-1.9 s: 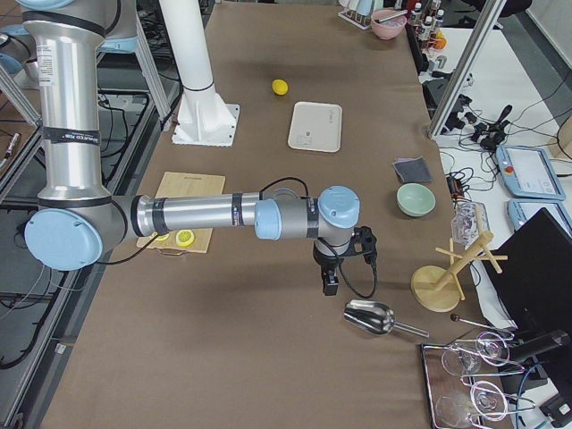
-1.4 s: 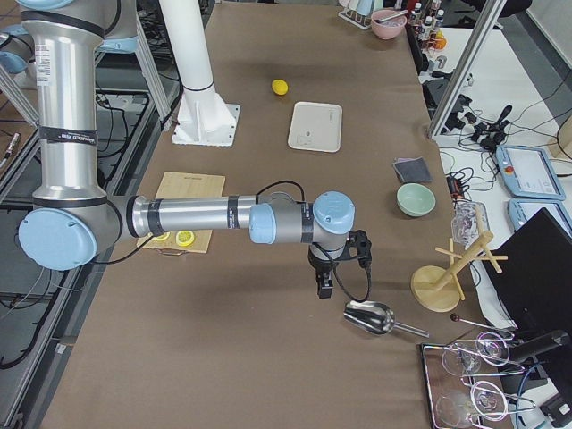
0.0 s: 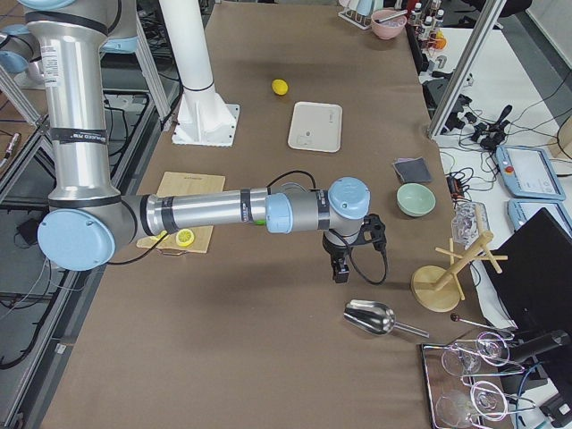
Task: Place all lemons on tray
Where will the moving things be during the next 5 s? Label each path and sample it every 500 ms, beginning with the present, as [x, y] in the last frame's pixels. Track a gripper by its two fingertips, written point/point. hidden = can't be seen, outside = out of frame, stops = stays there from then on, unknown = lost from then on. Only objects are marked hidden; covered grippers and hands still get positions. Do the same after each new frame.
green lime: [261, 217] [261, 217] [261, 217] [261, 217] [261, 217] [261, 217] [261, 217] [266, 212] [276, 204] [284, 191] [289, 172]
robot's left gripper: outside outside outside outside [325, 0]/[325, 5] [324, 17]/[324, 21] [324, 26]/[323, 30] [321, 37]/[319, 40] [317, 53]/[314, 57] [303, 70]/[297, 75] [292, 82]/[282, 87]
robot's right gripper: [329, 248]/[336, 278] [327, 250]/[336, 278] [325, 217]/[334, 241] [303, 192]/[309, 214] [275, 192]/[281, 214] [268, 199]/[274, 220] [261, 201]/[267, 221] [260, 208]/[263, 223] [273, 203]/[275, 215] [292, 180]/[293, 193] [308, 154]/[306, 166]

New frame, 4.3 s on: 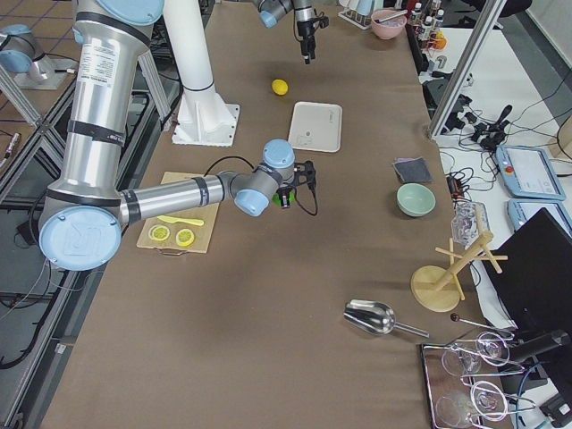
green lime: [282, 198] [287, 179] [293, 160] [298, 141] [301, 136] [304, 132] [308, 131] [308, 131] [310, 132] [314, 133] [317, 134]
robot's left gripper: [309, 64]/[304, 68] [294, 80]/[286, 85] [293, 82]/[282, 88] [295, 85]/[284, 90] [289, 88]/[279, 92] [287, 89]/[276, 93] [286, 89]/[276, 93] [284, 88]/[276, 91] [285, 84]/[277, 86] [307, 86]/[301, 90] [322, 99]/[318, 104]
robot's right gripper: [285, 189]/[287, 203] [304, 162]/[303, 175] [305, 143]/[303, 154] [300, 135]/[297, 146] [300, 133]/[297, 144] [306, 128]/[304, 138] [310, 127]/[307, 137] [308, 128]/[306, 138] [309, 127]/[307, 137] [313, 130]/[311, 140] [321, 120]/[318, 134]

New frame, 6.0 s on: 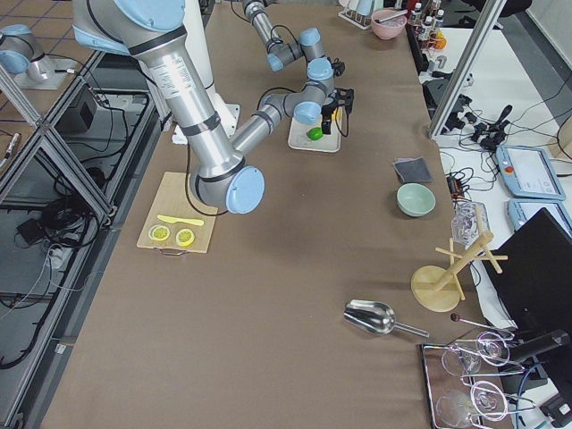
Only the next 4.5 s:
robot's left gripper: [332, 106]/[327, 114] [349, 83]/[346, 90] [365, 37]/[363, 46] [355, 17]/[356, 27] outside/[341, 7] outside outside stops
robot's right gripper: [331, 114]/[328, 133] [327, 129]/[327, 148] [336, 159]/[337, 178] [348, 194]/[352, 212] [329, 237]/[337, 262] [299, 262]/[304, 292] [294, 265]/[299, 295] stops

